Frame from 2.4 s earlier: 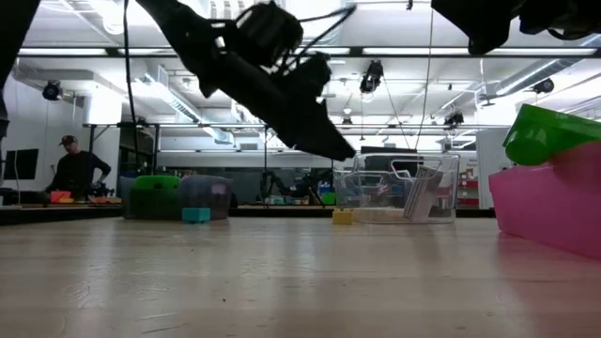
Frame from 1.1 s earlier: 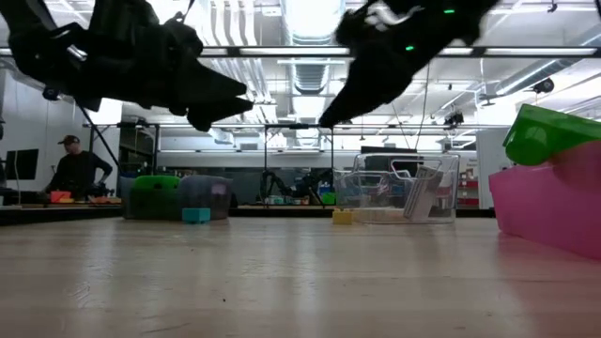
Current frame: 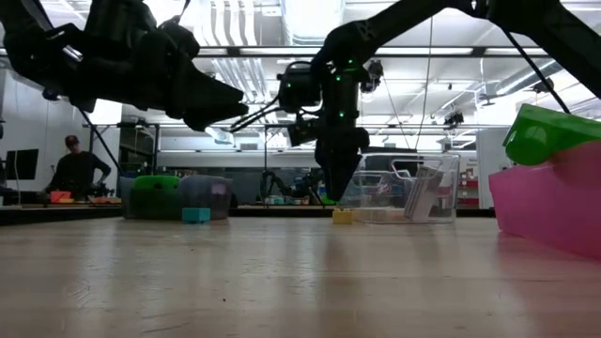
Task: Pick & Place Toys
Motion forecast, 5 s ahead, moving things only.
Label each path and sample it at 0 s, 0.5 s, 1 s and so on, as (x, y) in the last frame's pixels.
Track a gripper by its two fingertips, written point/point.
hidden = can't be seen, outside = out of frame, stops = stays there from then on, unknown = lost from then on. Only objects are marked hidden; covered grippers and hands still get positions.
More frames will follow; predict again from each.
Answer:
yellow toy block: (343, 217) (343, 217) (343, 217) (343, 217) (314, 174) (251, 87) (333, 70) (416, 53) hidden hidden hidden
clear plastic bin: (396, 189) (408, 190) stops
robot's left gripper: (250, 111)/(244, 98) (250, 110)/(243, 97) (250, 110)/(243, 97) (249, 112)/(243, 100) (248, 115)/(243, 103) (246, 118)/(239, 108) stops
robot's right gripper: (334, 197)/(330, 196) (344, 202)/(340, 201) (342, 220)/(339, 216) (338, 218)/(337, 216) (312, 173)/(309, 174) (250, 79)/(243, 88) (298, 23)/(288, 37) (408, 39)/(397, 53) (519, 127)/(511, 132) (549, 176)/(543, 177) (549, 164)/(538, 168)

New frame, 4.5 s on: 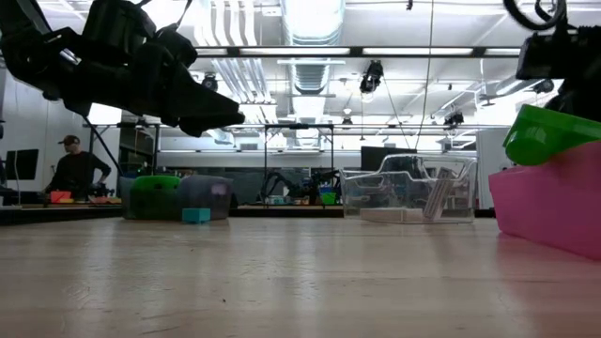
teal toy block: (196, 215) (196, 215) (196, 215) (196, 215) (196, 215) (196, 215) (196, 215) (196, 215) (196, 215) (196, 215) (211, 216)
robot's left gripper: (245, 120)/(239, 109) (245, 120)/(239, 109) (245, 120)/(239, 108) (245, 120)/(239, 108) (245, 120)/(239, 109) (244, 123)/(238, 112) (219, 169)/(230, 164) (217, 188)/(233, 187) (204, 199)/(221, 207) (201, 205)/(217, 212) (219, 212)/(232, 213)
robot's right gripper: (549, 176)/(543, 177) (549, 164)/(538, 168) outside/(589, 155) (595, 123)/(576, 146) outside/(428, 27) outside (489, 16)/(454, 55) (486, 26)/(451, 62) (485, 27)/(451, 63) stops

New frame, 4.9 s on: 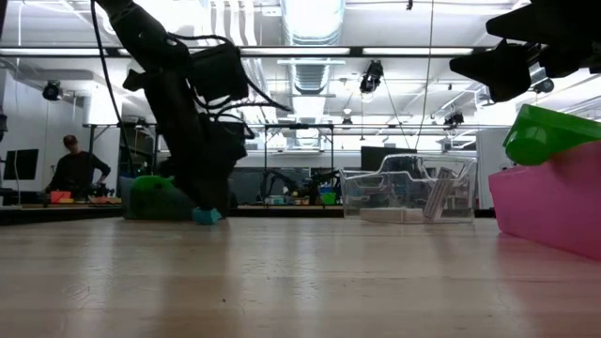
teal toy block: (207, 216) (229, 218) (229, 218) (229, 218) (231, 218) (252, 201) (299, 159) (346, 116) (431, 103) (513, 96) hidden
robot's left gripper: (211, 213)/(225, 215) (242, 192)/(252, 188) (225, 203)/(240, 206) (223, 206)/(237, 209) (226, 214)/(241, 217) (231, 221)/(242, 224) (239, 219)/(244, 222) (343, 128)/(345, 119) (449, 103)/(453, 93) (549, 101)/(558, 91) (556, 107)/(571, 94)
robot's right gripper: (484, 30)/(450, 66) (484, 30)/(450, 66) (484, 31)/(450, 67) (483, 34)/(450, 69) (482, 35)/(450, 70) (481, 36)/(449, 71) (475, 41)/(447, 73) outside/(439, 27) outside outside outside

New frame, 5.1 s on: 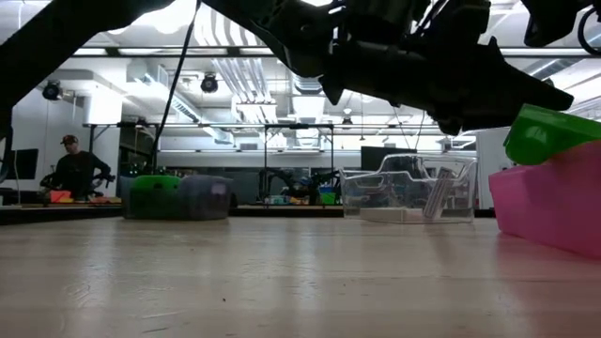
robot's left gripper: (555, 109)/(570, 96) (529, 96)/(543, 83) (353, 47)/(353, 46) (178, 41)/(177, 40) (127, 88)/(126, 88) (129, 86)/(127, 85) (136, 69)/(135, 68) (145, 87)/(144, 87) (148, 94)/(147, 93) (154, 115)/(153, 114) (157, 113)/(156, 113)
robot's right gripper: outside outside outside/(488, 21) outside/(487, 26) outside/(490, 31) outside outside/(535, 2) outside/(509, 14) (480, 79)/(460, 97) (467, 104)/(449, 118) (467, 87)/(448, 99)

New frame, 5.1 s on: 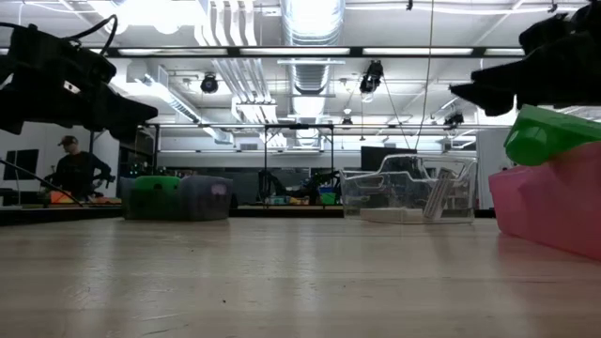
robot's left gripper: (157, 114)/(157, 113) (157, 116)/(157, 116) (158, 116)/(157, 116) (152, 119)/(152, 119) (167, 93)/(167, 93) (160, 72)/(159, 72) (146, 79)/(145, 79) (148, 86)/(147, 86) stops
robot's right gripper: (469, 80)/(450, 93) (475, 78)/(456, 94) (487, 78)/(463, 91) (487, 89)/(462, 101) stops

